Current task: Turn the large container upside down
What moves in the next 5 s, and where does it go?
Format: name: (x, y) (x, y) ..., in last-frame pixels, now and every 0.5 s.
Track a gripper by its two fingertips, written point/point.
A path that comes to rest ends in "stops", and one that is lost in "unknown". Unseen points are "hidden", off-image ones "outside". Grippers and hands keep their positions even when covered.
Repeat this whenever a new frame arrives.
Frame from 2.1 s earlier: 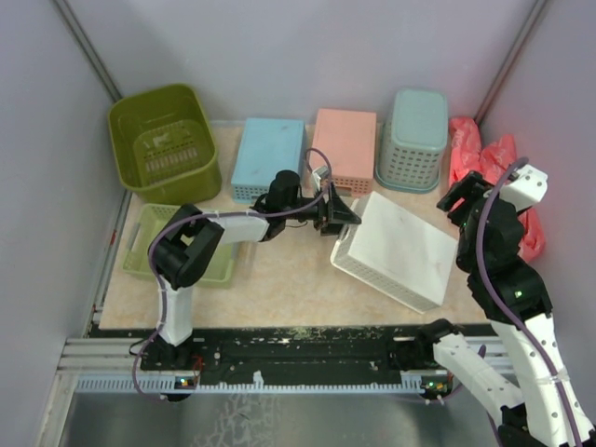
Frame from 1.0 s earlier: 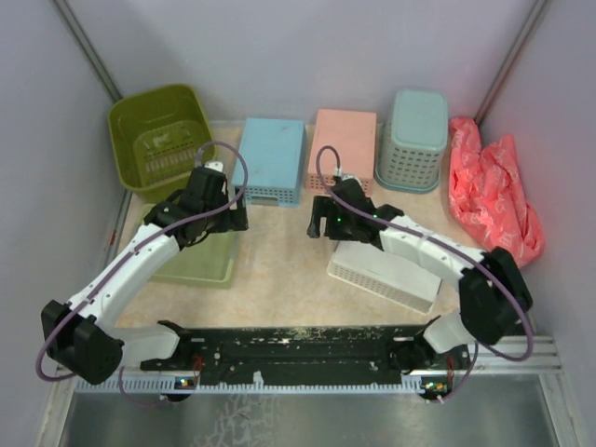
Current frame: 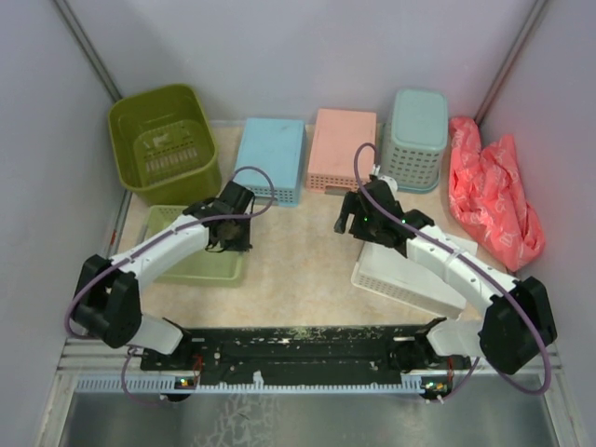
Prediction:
light green basket: (193, 245) (254, 225) (310, 215) (339, 242) (336, 256) (328, 259) (323, 256) (319, 254) (310, 255) (301, 260) (298, 258)
white basket: (414, 266) (438, 274) (453, 279) stops
robot's left gripper: (245, 249)/(247, 249) (278, 220)/(280, 220) (311, 212)/(311, 212) (326, 220)/(325, 218) (311, 244)/(306, 225) (295, 238)/(307, 225) (282, 230)/(302, 226) (279, 219)/(302, 223) (280, 206)/(297, 206) (248, 190)/(270, 187) (210, 169)/(240, 163)
robot's right gripper: (336, 226)/(362, 233) (362, 235)/(389, 246) (383, 204)/(410, 218) (388, 195)/(415, 210) (387, 197)/(414, 211) (385, 199)/(413, 213) (382, 201)/(410, 215) (379, 200)/(407, 213) (374, 202)/(401, 213) (365, 201)/(392, 208) (276, 264)/(302, 253)

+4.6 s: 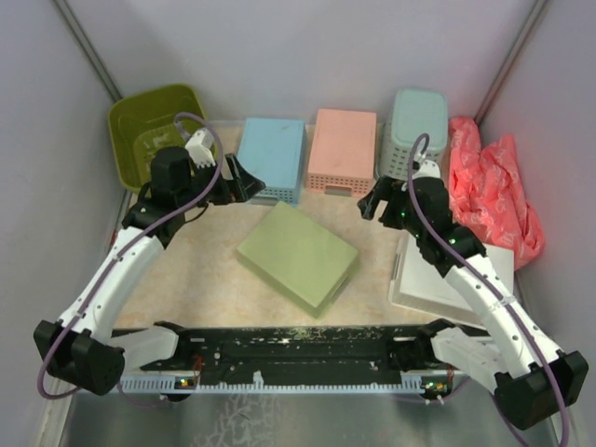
large olive green tub: (166, 147) (166, 147) (166, 147) (166, 149) (168, 156) (169, 157) (169, 157) (169, 157) (172, 161) (177, 165) (190, 169)
light green basket: (298, 258) (298, 258) (298, 258) (298, 258) (298, 258) (298, 258) (321, 272) (329, 277) stops
robot's left gripper: (239, 186)/(264, 184) (204, 164)/(235, 158) (193, 145)/(223, 138) (199, 165)/(228, 159) (190, 176)/(219, 168) (142, 152)/(175, 137) (153, 161)/(185, 148) (191, 160)/(222, 154) (228, 169)/(246, 166) (233, 177)/(237, 176) (242, 186)/(246, 187)
robot's right gripper: (359, 202)/(386, 208) (279, 267)/(305, 257) (282, 260)/(309, 250) (320, 274)/(348, 263) (280, 232)/(309, 222) (216, 230)/(240, 221) (243, 255)/(267, 245) (273, 216)/(302, 208) (307, 230)/(337, 226) stops

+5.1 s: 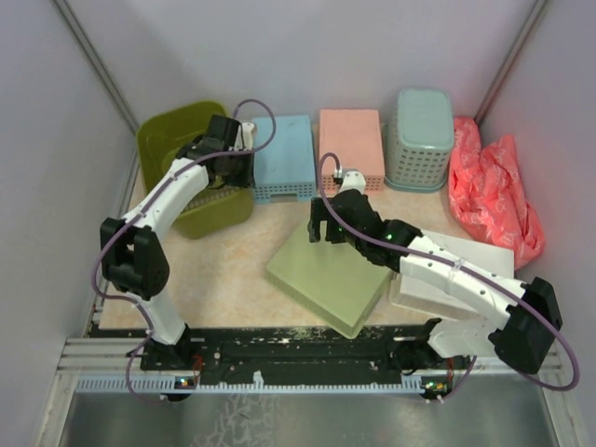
large olive green tub: (195, 170) (193, 174) (188, 182) (201, 180) (215, 178) (227, 176) (227, 176) (225, 176) (221, 178) (222, 182) (217, 189)
blue basket: (283, 159) (292, 159) (300, 159) stops
pink basket: (351, 152) (359, 151) (365, 151) stops
tall teal basket: (419, 141) (426, 140) (432, 140) stops
robot's left gripper: (252, 185)/(256, 186) (262, 186)/(265, 188) (232, 199)/(235, 200) (235, 175)/(238, 175) (210, 180)/(214, 177) (175, 174)/(195, 164) (191, 159)/(206, 156) (188, 162)/(194, 161) (186, 163)/(190, 162) (166, 176)/(170, 175) (141, 180)/(168, 171)
robot's right gripper: (310, 225)/(339, 223) (311, 224)/(340, 222) (312, 225)/(342, 223) (314, 225)/(343, 223) (314, 226)/(344, 224) (314, 226)/(344, 223) (289, 203)/(311, 204) (261, 192)/(272, 195) (254, 198)/(254, 198) (235, 195)/(235, 195) (206, 203)/(207, 203)

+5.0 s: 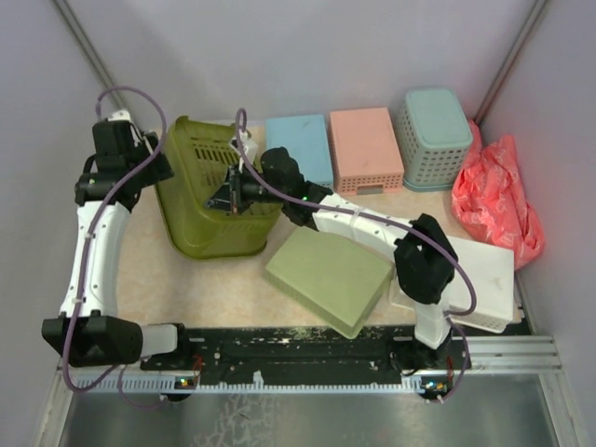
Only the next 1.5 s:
large olive green tub: (217, 189) (208, 203) stops
robot's left gripper: (138, 177)/(166, 167) (135, 145)/(172, 134) (255, 165)/(287, 171) (272, 189)/(300, 198)
robot's right gripper: (206, 204)/(206, 204) (210, 211)/(231, 204) (378, 174)/(414, 184) (401, 182)/(438, 194)

